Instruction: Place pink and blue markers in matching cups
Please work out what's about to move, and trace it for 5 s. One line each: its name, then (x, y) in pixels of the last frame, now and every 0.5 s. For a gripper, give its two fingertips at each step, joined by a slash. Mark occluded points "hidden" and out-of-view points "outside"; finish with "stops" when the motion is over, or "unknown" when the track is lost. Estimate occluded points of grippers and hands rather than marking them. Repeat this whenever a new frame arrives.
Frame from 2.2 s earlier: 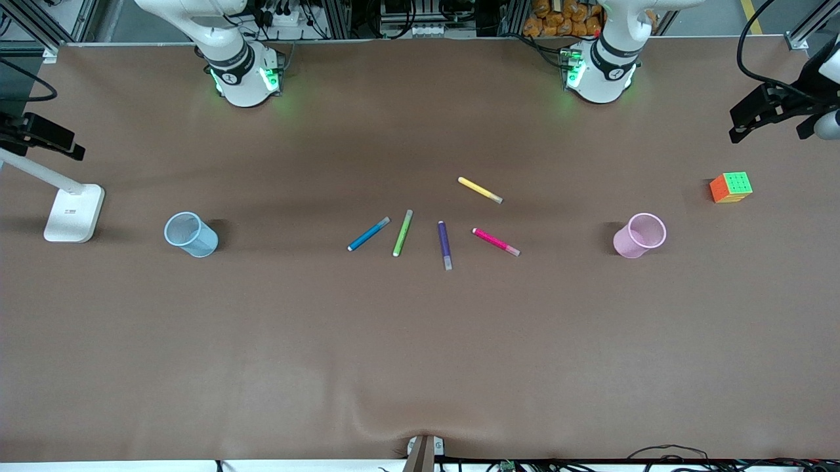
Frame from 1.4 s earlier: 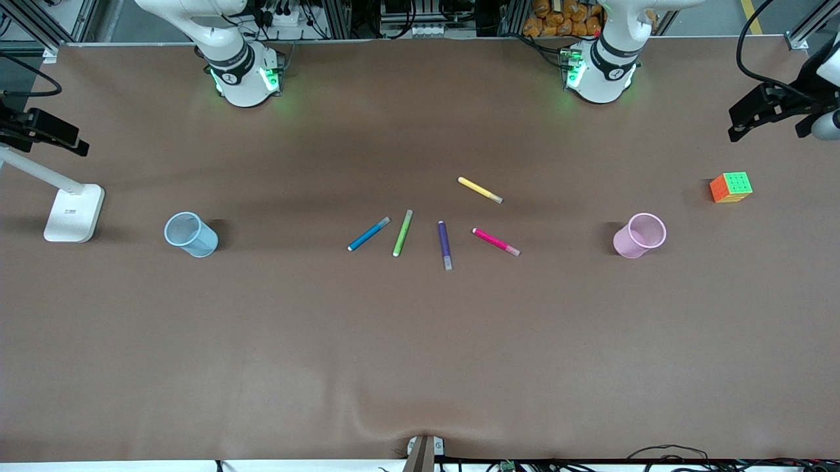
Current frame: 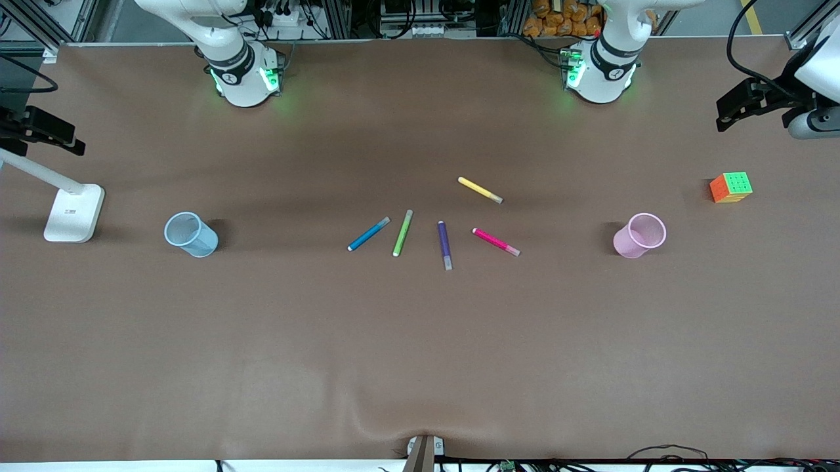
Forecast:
robot's left gripper: (723, 129)/(784, 125) (723, 130)/(784, 126) (721, 133)/(782, 129) (720, 135)/(780, 131) (715, 137)/(775, 134) (709, 140)/(768, 137) (696, 146)/(751, 144) (650, 176)/(696, 171) (595, 196)/(633, 185) (539, 220)/(570, 199) (525, 229)/(551, 206)
robot's right gripper: (28, 151)/(82, 150) (26, 150)/(79, 150) (34, 152)/(87, 150) (36, 153)/(88, 151) (37, 153)/(89, 152) (47, 156)/(98, 154) (69, 172)/(118, 170) (88, 187)/(133, 185) (89, 185)/(133, 185) (109, 156)/(152, 168) (126, 154)/(168, 170)

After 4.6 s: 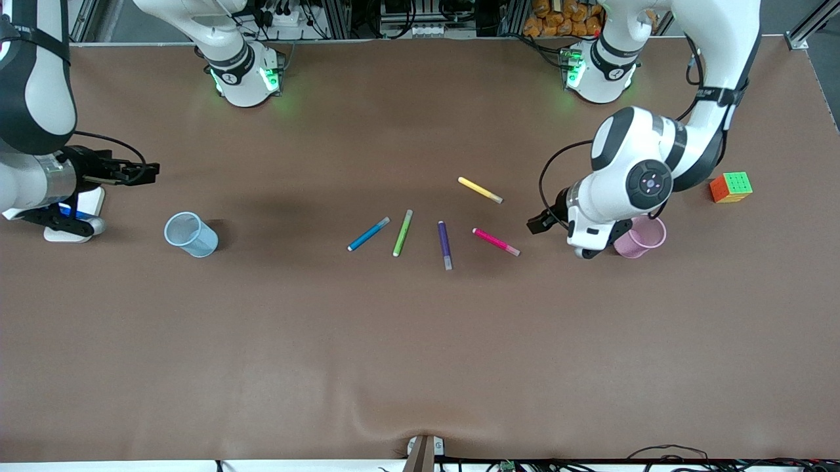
robot's left gripper: (534, 222)/(563, 201) (523, 229)/(549, 206) (514, 234)/(537, 209) (504, 233)/(523, 206) (497, 235)/(513, 206) (497, 245)/(510, 215) (497, 249)/(506, 222) (499, 252)/(505, 231) (500, 249)/(503, 239) (500, 248)/(502, 241) (517, 246)/(519, 238)
robot's right gripper: (113, 155)/(156, 167) (133, 157)/(174, 174) (164, 176)/(202, 194) (192, 176)/(228, 196) (241, 179)/(274, 203) (300, 178)/(327, 203) (336, 181)/(359, 205) (348, 187)/(369, 210) (360, 201)/(378, 224) (374, 203)/(389, 224) (380, 211)/(388, 224)

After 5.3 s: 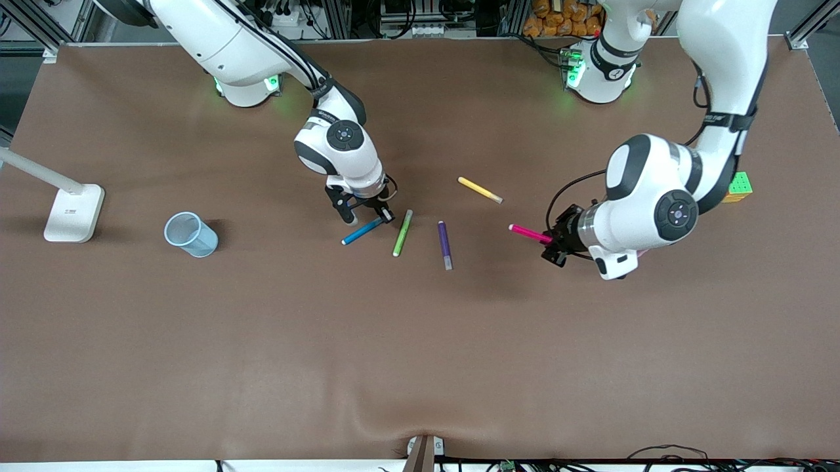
pink marker: (534, 235) (561, 236) (594, 239) (641, 246) (675, 247) (669, 240) (665, 235) (663, 232) (646, 239) stops
blue marker: (364, 231) (347, 230) (329, 228) (308, 225) (274, 224) (245, 223) (218, 219) (192, 210) (189, 212) (184, 217) (184, 223)
robot's left gripper: (544, 242)/(547, 234) (568, 244)/(572, 236) (599, 248)/(606, 241) (647, 260)/(654, 254) (678, 254)/(686, 249) (673, 249)/(680, 245) (666, 240)/(673, 236) (666, 238)/(672, 234) (659, 240)/(669, 233) (658, 250)/(686, 231) (656, 254)/(687, 233)
robot's right gripper: (383, 216)/(386, 220) (368, 216)/(370, 221) (353, 213)/(356, 217) (334, 203)/(337, 208) (300, 194)/(304, 198) (270, 190)/(275, 195) (232, 183)/(237, 187) (198, 179)/(203, 183) (192, 182)/(197, 186) (184, 189)/(189, 192) (187, 195)/(191, 198)

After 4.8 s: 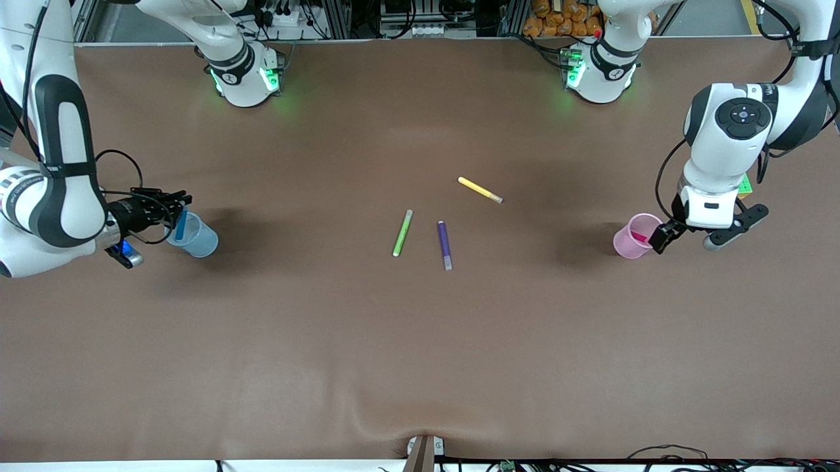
robot's left gripper: (661, 252)/(691, 231) (640, 250)/(671, 228) (644, 247)/(678, 223) (645, 247)/(679, 223) (658, 247)/(696, 224) (670, 239)/(712, 218) (667, 221)/(714, 206) (691, 192)/(746, 184) (710, 179)/(770, 171) (723, 156)/(785, 147) (717, 135)/(773, 127)
robot's right gripper: (185, 194)/(190, 197) (184, 198)/(191, 203) (167, 196)/(193, 215) (172, 199)/(200, 215) (181, 223)/(208, 238) (195, 234)/(222, 248) (149, 229)/(181, 239) (100, 196)/(138, 198) (43, 176)/(92, 166) (33, 159)/(87, 144) (14, 162)/(69, 142)

